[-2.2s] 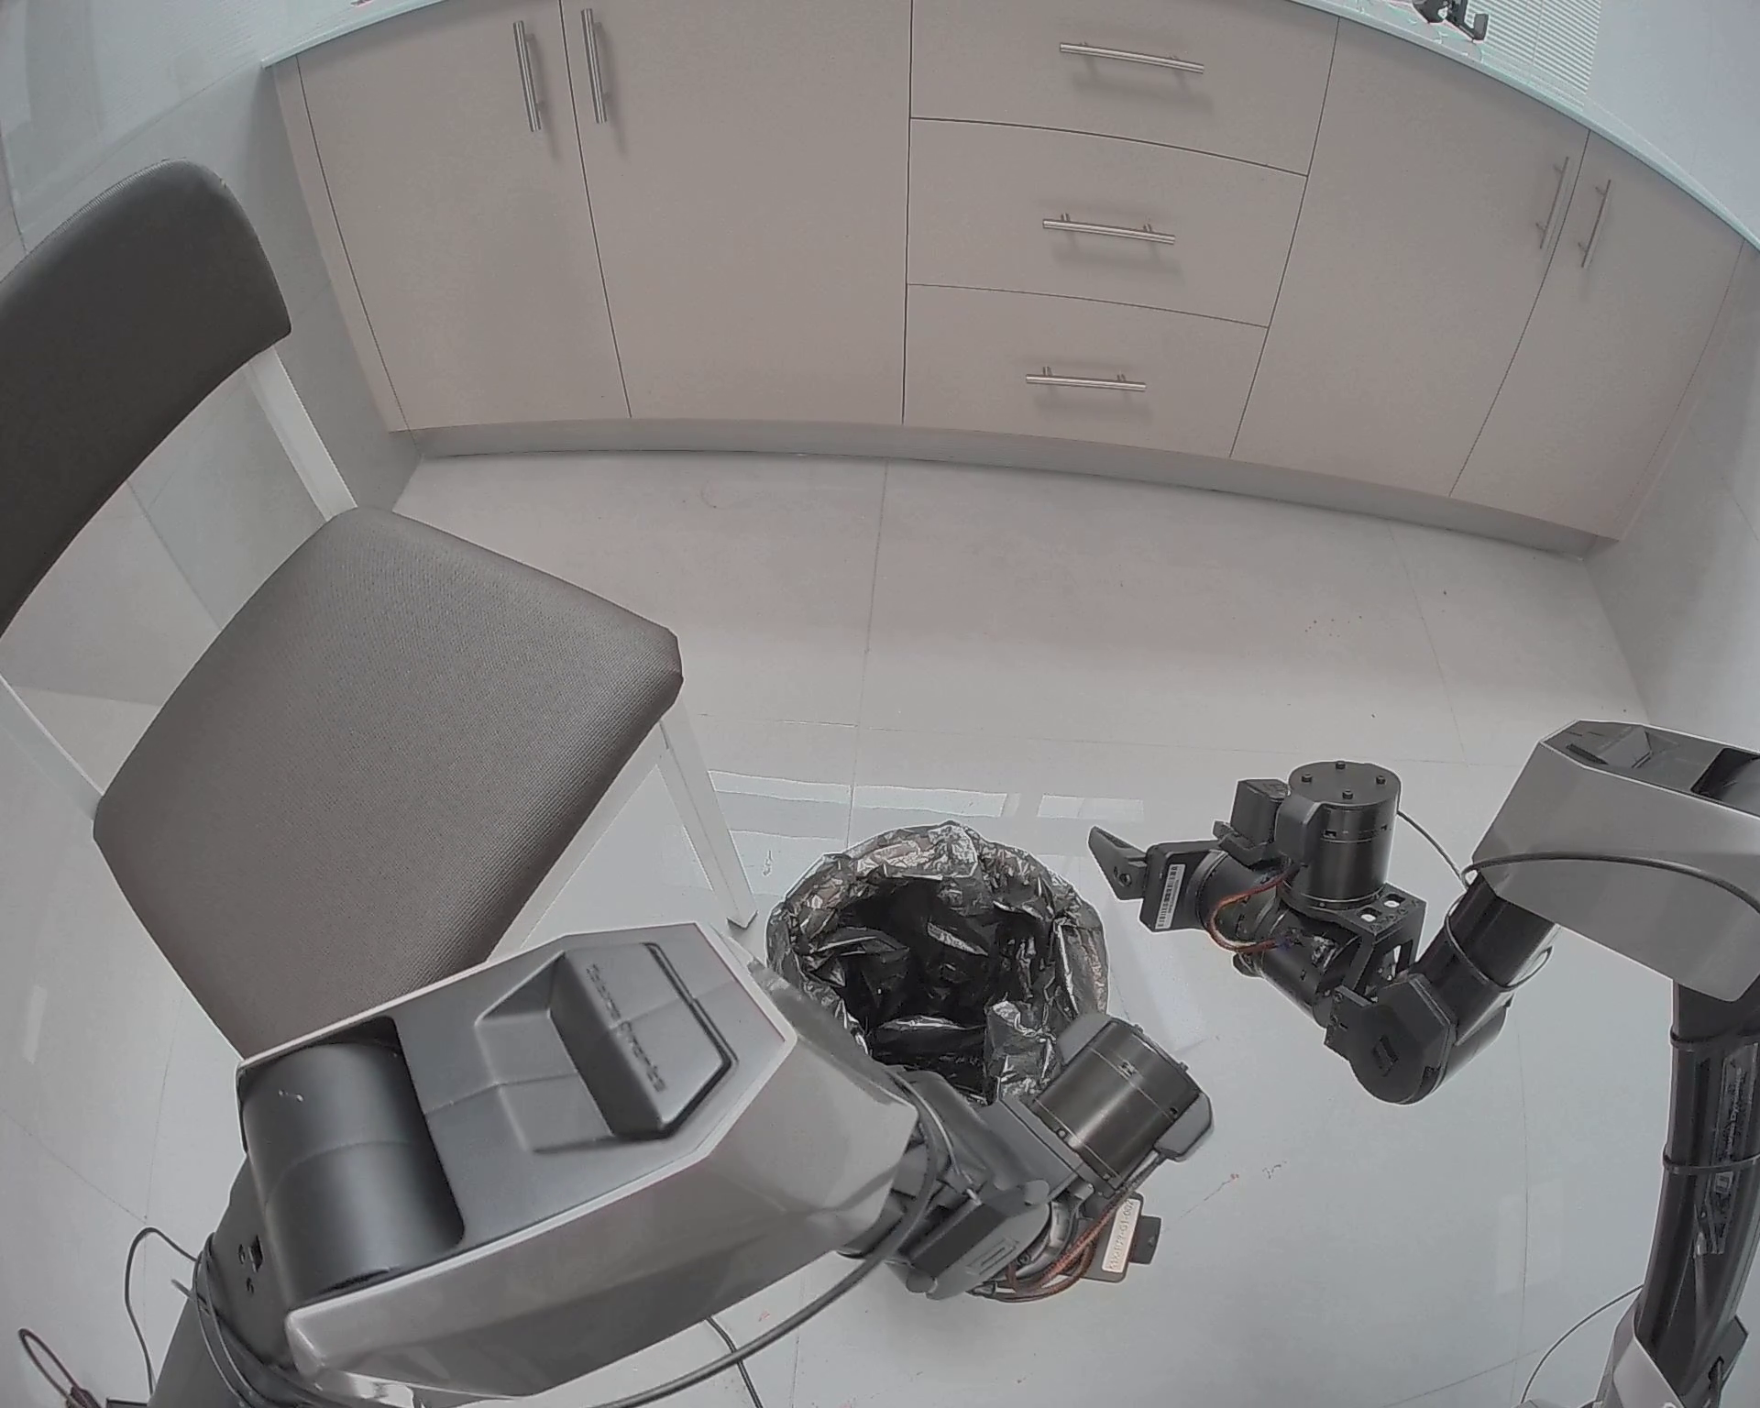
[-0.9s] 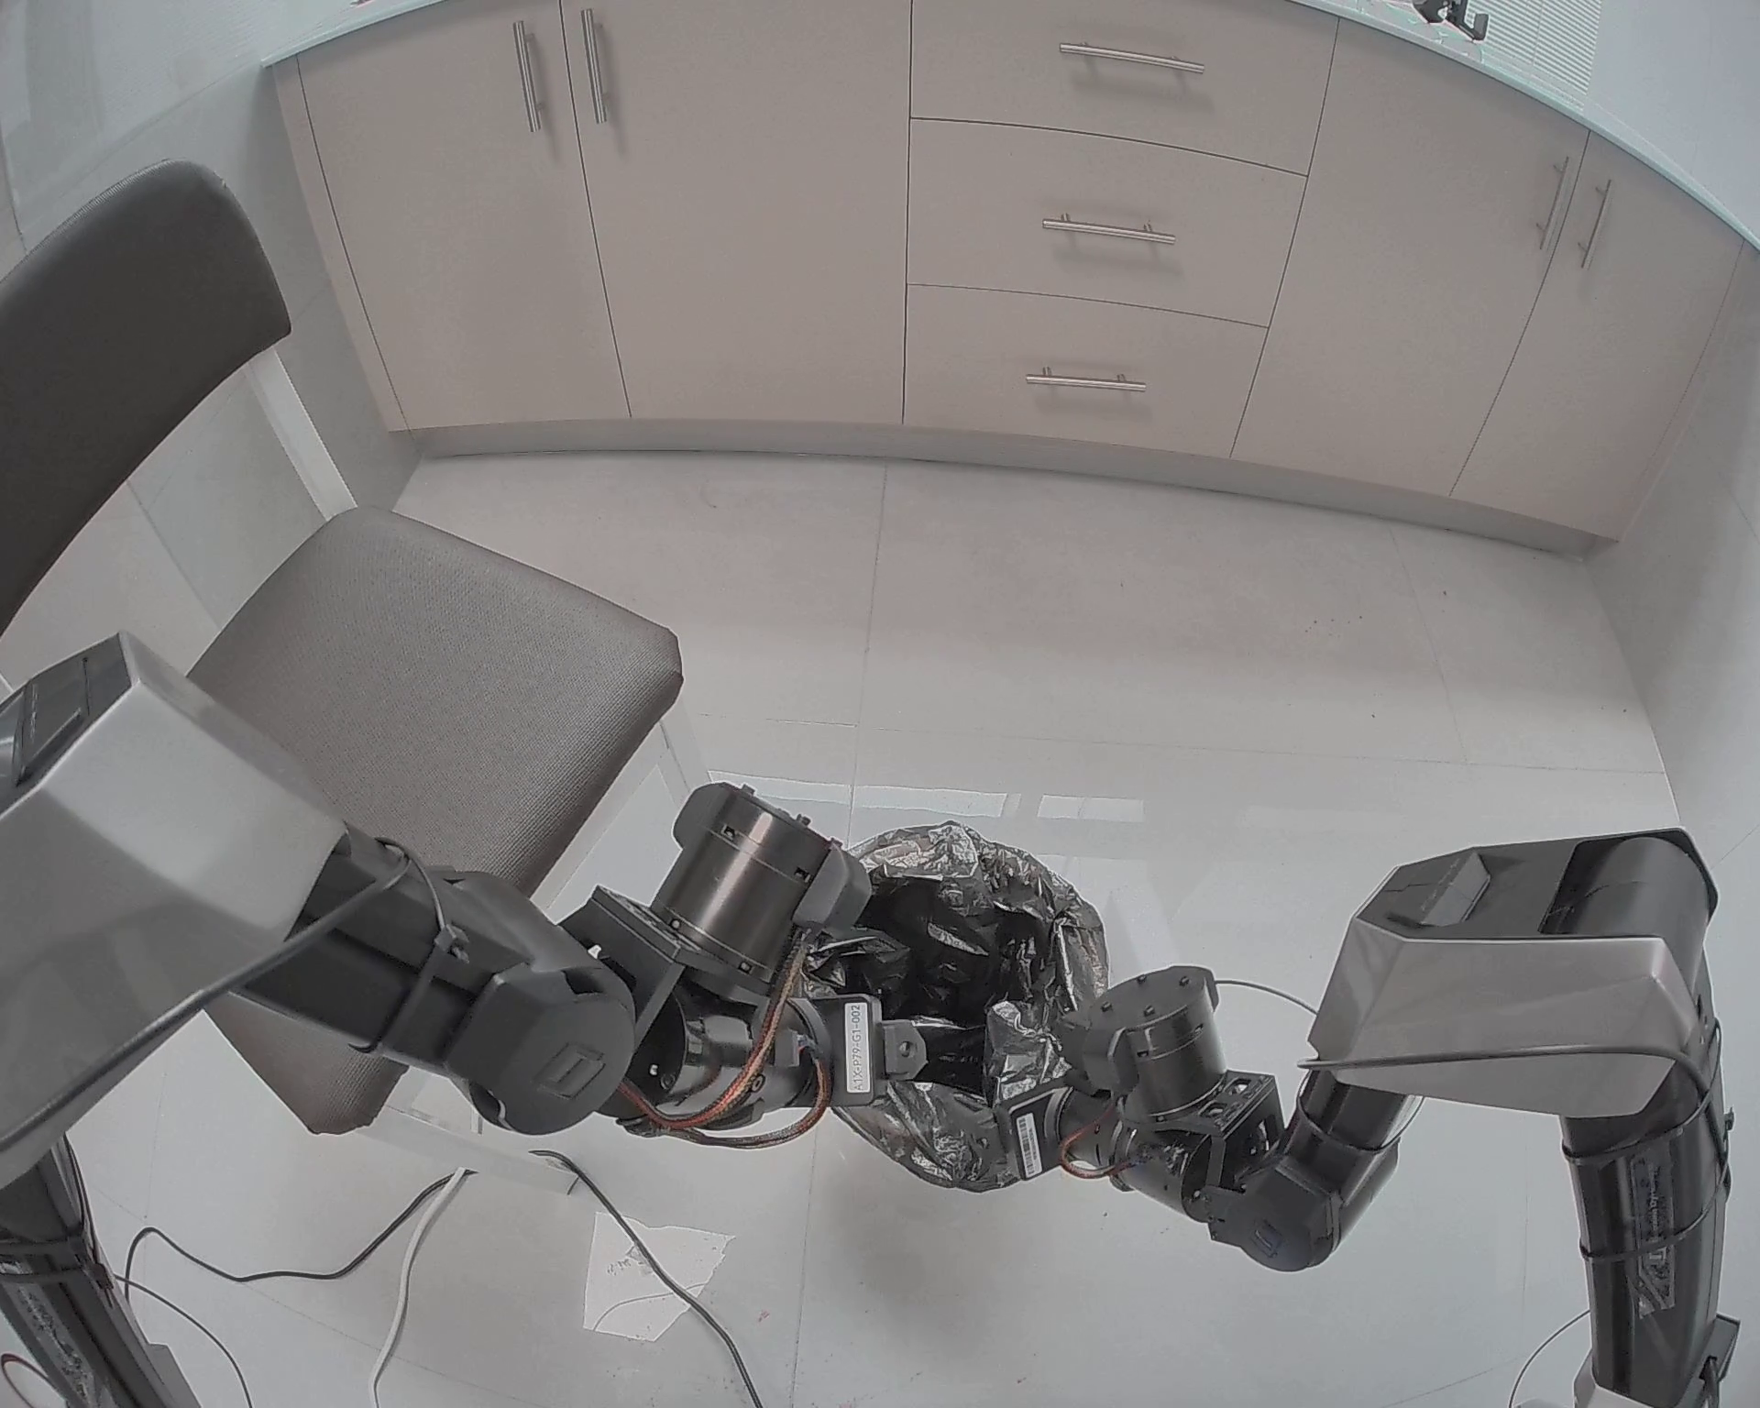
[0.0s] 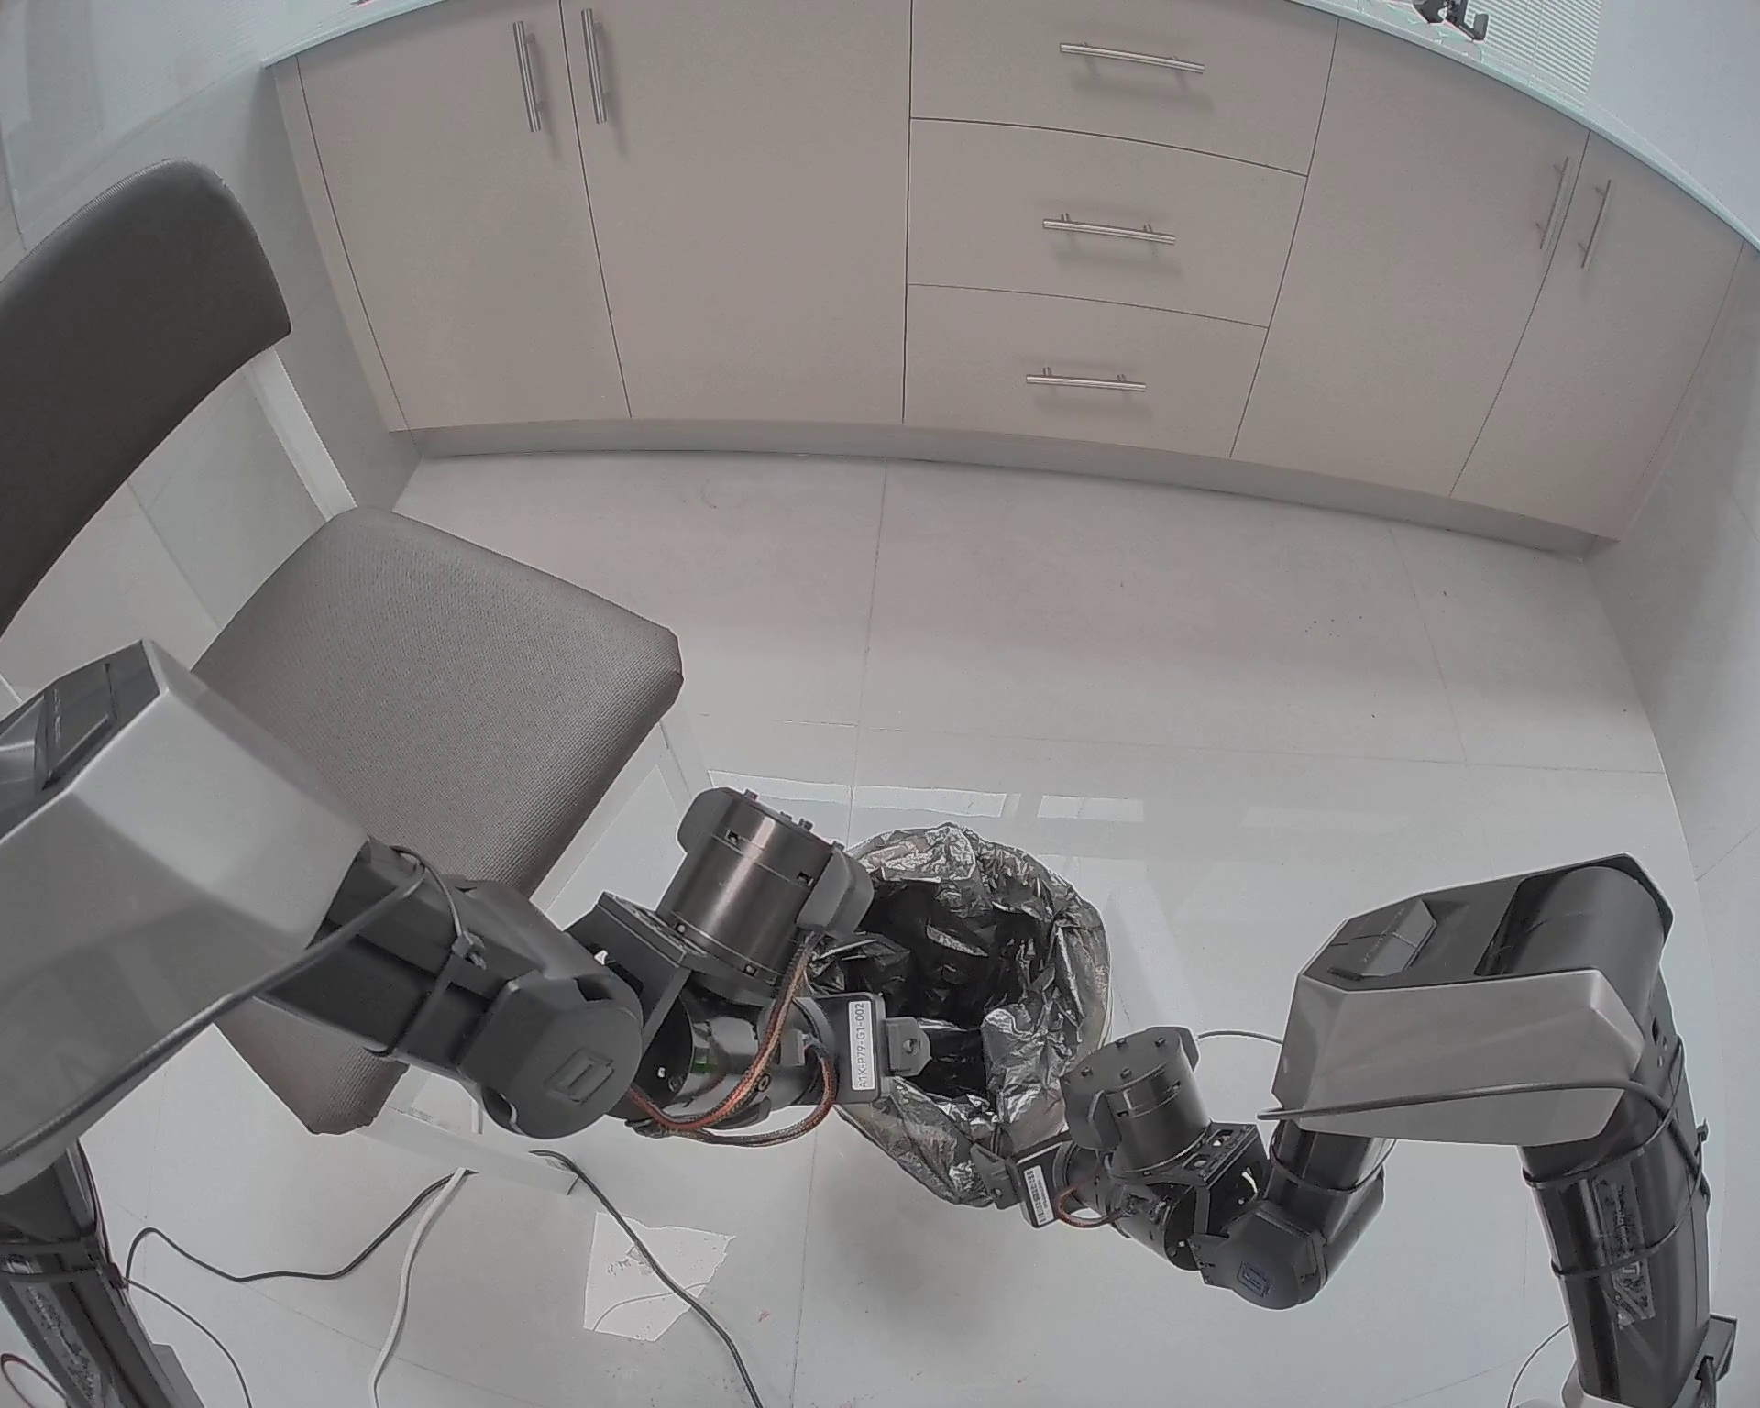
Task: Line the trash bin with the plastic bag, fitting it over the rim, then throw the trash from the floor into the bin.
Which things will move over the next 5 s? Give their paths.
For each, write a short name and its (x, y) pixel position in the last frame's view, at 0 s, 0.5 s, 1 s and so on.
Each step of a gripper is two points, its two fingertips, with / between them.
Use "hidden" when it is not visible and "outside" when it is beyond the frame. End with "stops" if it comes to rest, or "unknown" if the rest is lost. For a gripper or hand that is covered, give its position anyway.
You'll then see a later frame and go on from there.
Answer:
robot's left gripper: (758, 1066)/(914, 1059) (759, 1071)/(915, 1063) (759, 1074)/(915, 1067) (765, 1066)/(924, 1058) (605, 952)/(806, 962) (73, 880)/(215, 860) (20, 1007)/(131, 989) outside/(41, 993) outside/(60, 1118) outside/(96, 1186) (66, 1175)/(195, 1237)
robot's right gripper: (988, 1148)/(1108, 1095) (977, 1142)/(1097, 1090) (969, 1116)/(1088, 1069) (982, 1117)/(1103, 1070) (1093, 1073)/(1224, 1027) (1246, 907)/(1362, 885) (1105, 830)/(1221, 804) (1041, 881)/(1154, 848) (1039, 886)/(1151, 855) (1040, 913)/(1149, 882) (1029, 884)/(1147, 848)

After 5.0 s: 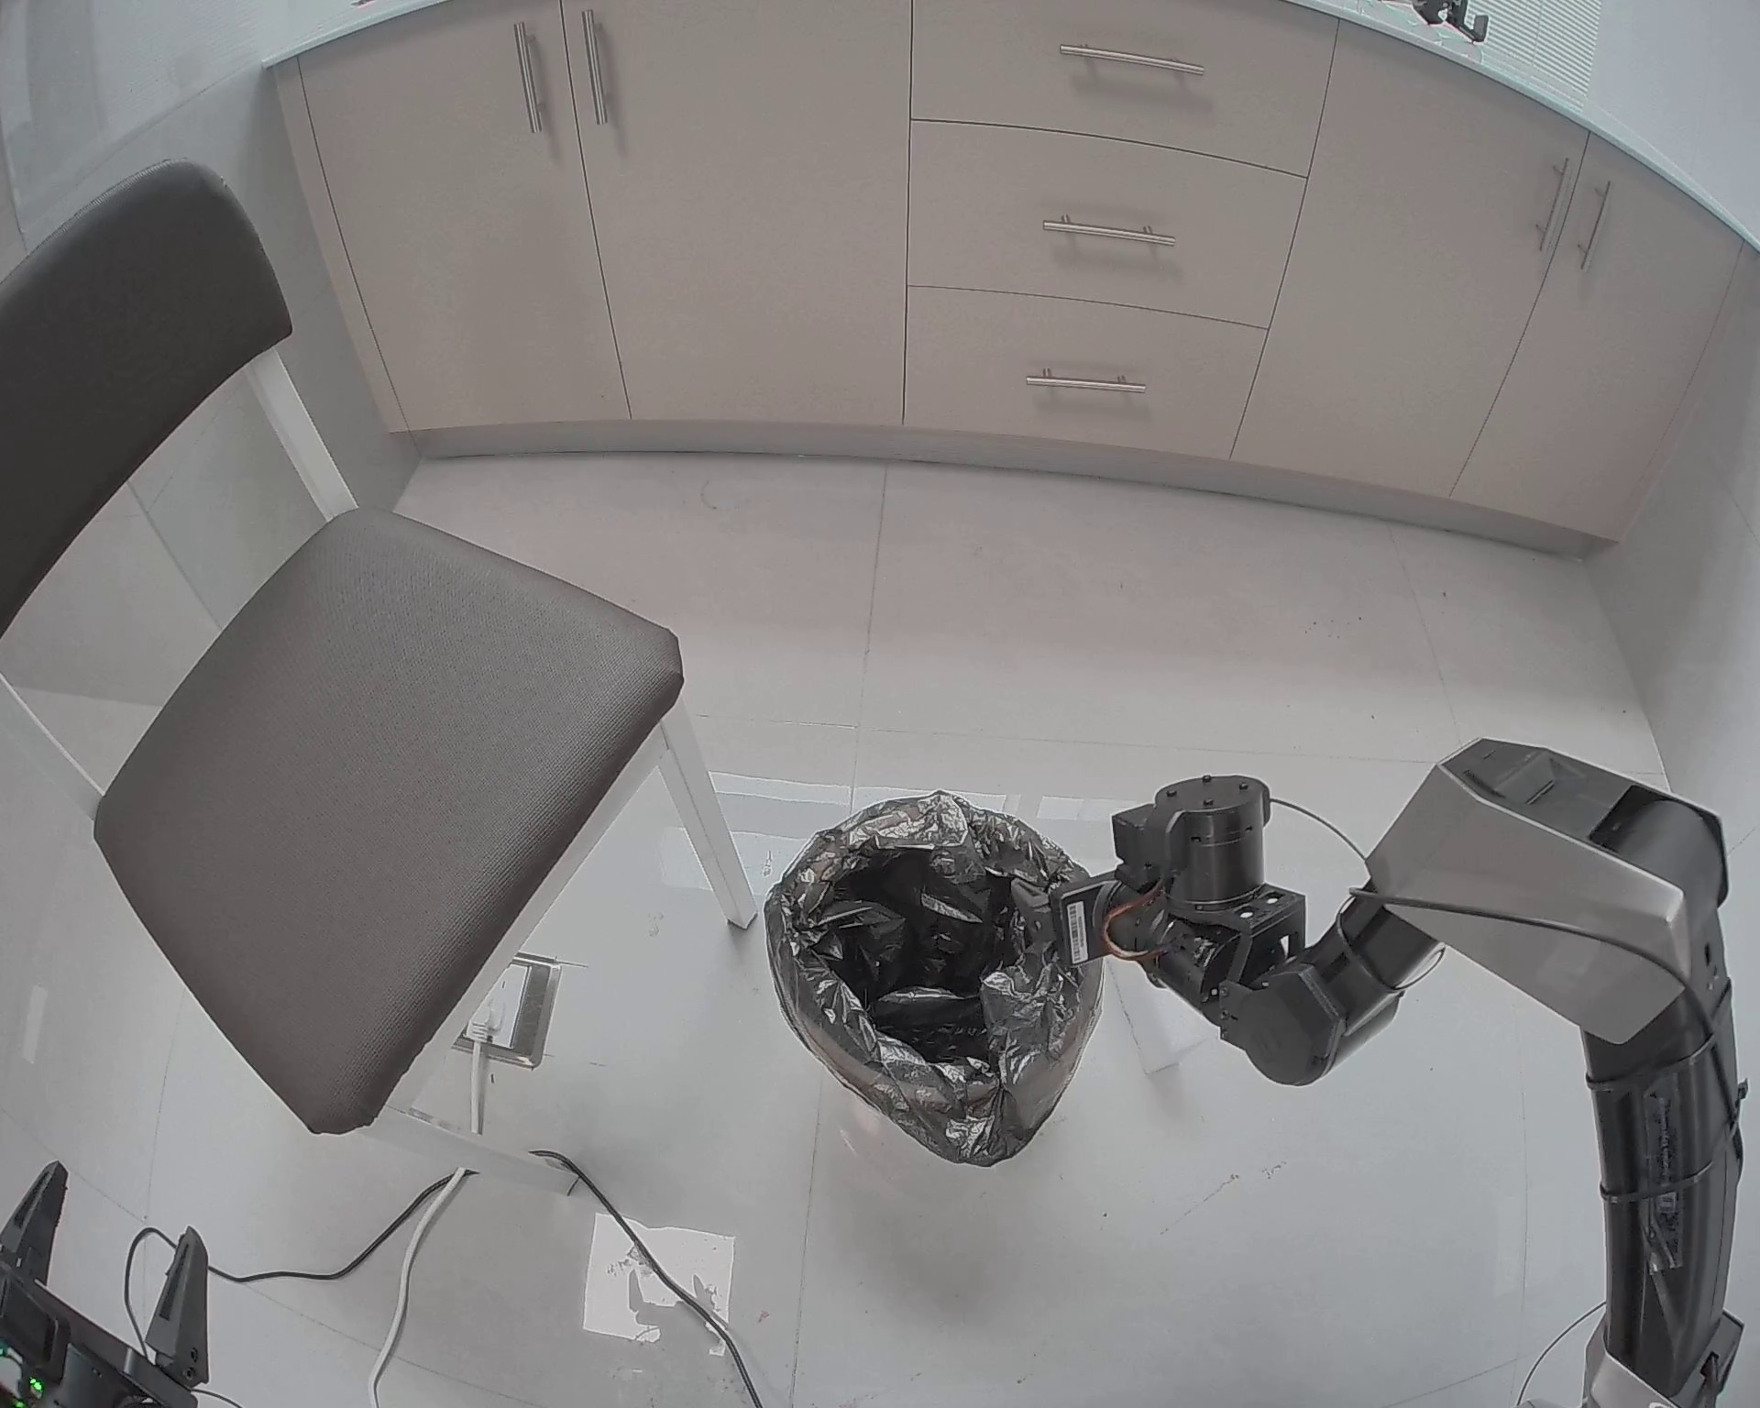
white paper sheet: (1147, 968) (1147, 968) (1147, 968) (1147, 968) (1147, 968) (1147, 968) (1147, 968) (1148, 968) (1155, 968) (1181, 927) (1209, 800)
robot's right gripper: (1029, 884)/(1147, 848) (1171, 769)/(1286, 754) (1154, 767)/(1261, 754) (1122, 762)/(1223, 747) (1128, 816)/(1223, 797) (1124, 870)/(1217, 848) (1123, 915)/(1215, 889) (1131, 968)/(1220, 941) (1158, 974)/(1190, 964) (1181, 949)/(1213, 940) (1204, 810)/(1239, 800)

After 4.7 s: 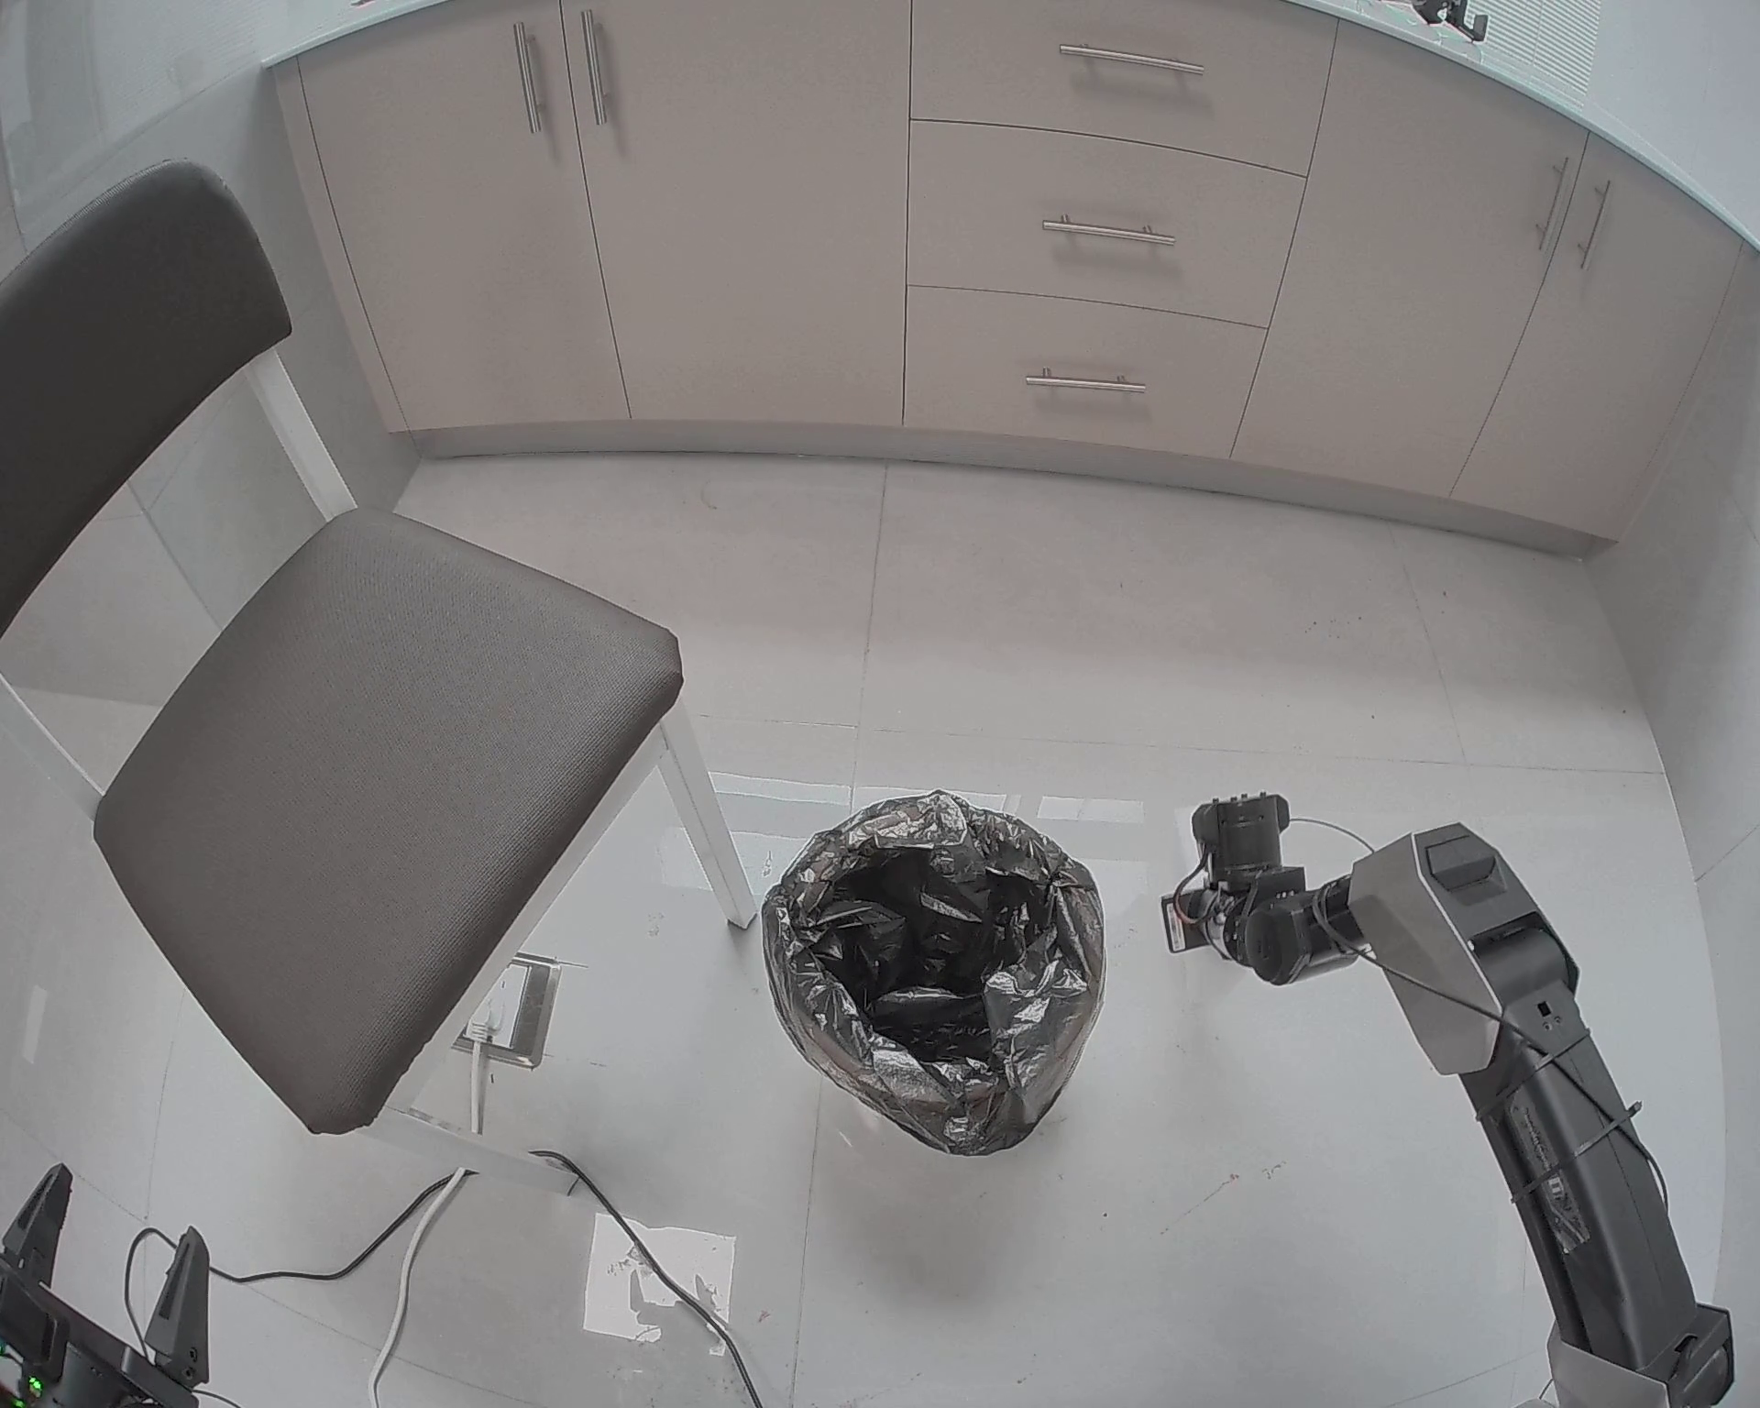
white paper sheet: (1196, 899) (1218, 734) (1088, 696) (964, 680) (929, 843) (941, 940) stops
robot's right gripper: (1192, 904)/(1225, 895) (1200, 740)/(1238, 730) (1095, 650)/(1140, 634) (933, 686)/(983, 660) (889, 849)/(929, 815) (905, 955)/(938, 919) (926, 935)/(960, 900) (890, 953)/(991, 860) (871, 911)/(985, 827) (872, 872)/(989, 787) (919, 826)/(937, 814)

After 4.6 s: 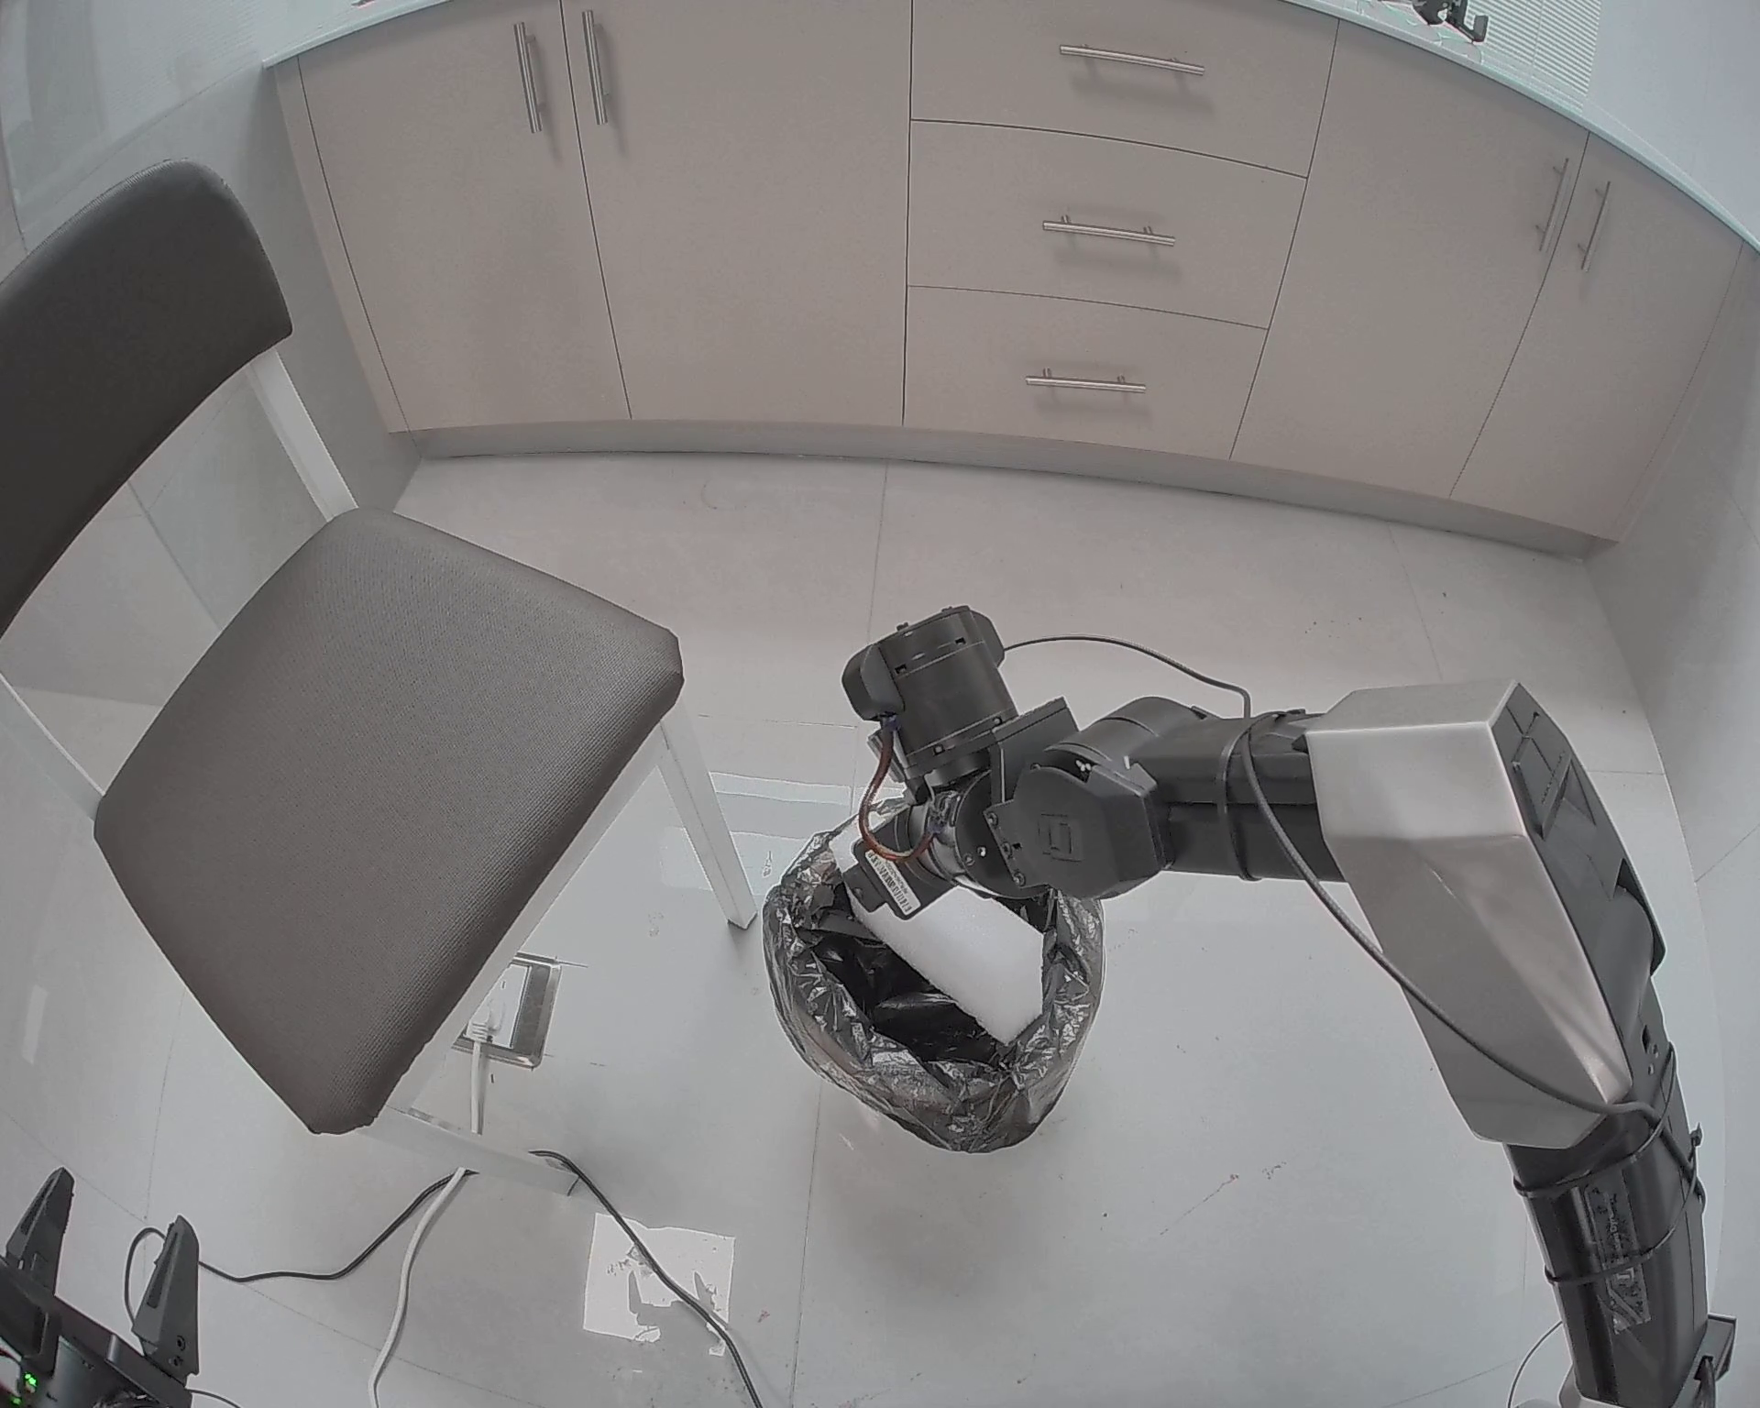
white paper sheet: (949, 930) (950, 932) (951, 935) (953, 940) (959, 954) (962, 959) (963, 960) (966, 961) (973, 964) (986, 971) (1003, 979)
robot's right gripper: (872, 867)/(990, 783) (921, 824)/(926, 820) (925, 856)/(930, 852) (941, 891)/(947, 888) (959, 900)/(964, 897) (953, 875)/(958, 873) (925, 860)/(930, 858) (951, 936)/(956, 934) (963, 932)/(967, 929) (970, 968)/(975, 966) (982, 993)/(987, 991)

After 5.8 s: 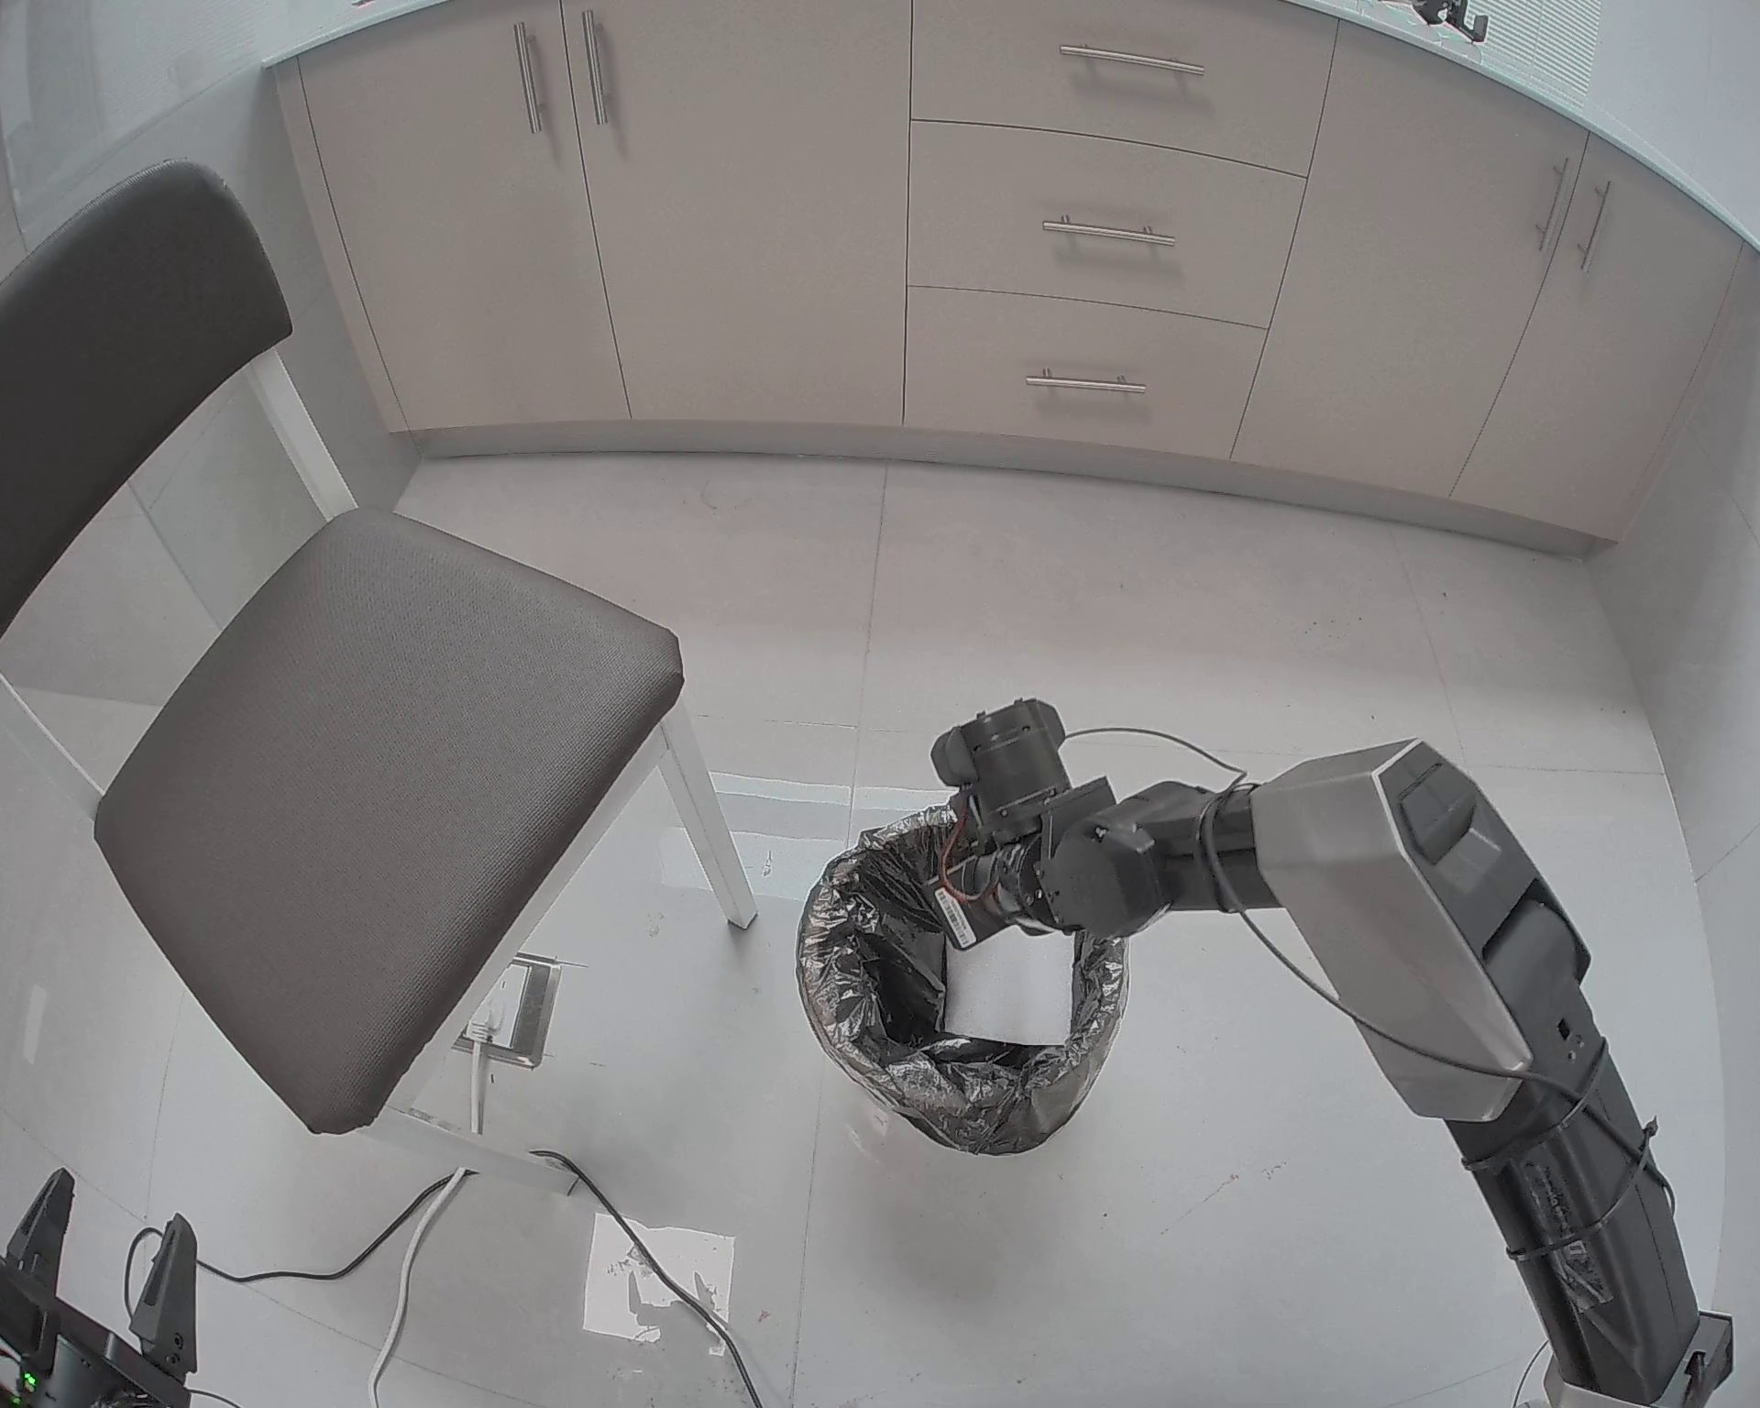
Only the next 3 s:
robot's left gripper: (72, 1182)/(184, 1225) (51, 1180)/(168, 1216) (48, 1180)/(163, 1221) (81, 1186)/(208, 1253) stops
robot's right gripper: (987, 878)/(992, 875) (1029, 732)/(1034, 729) (1146, 618)/(1152, 615) (1439, 480)/(1444, 476) outside outside outside

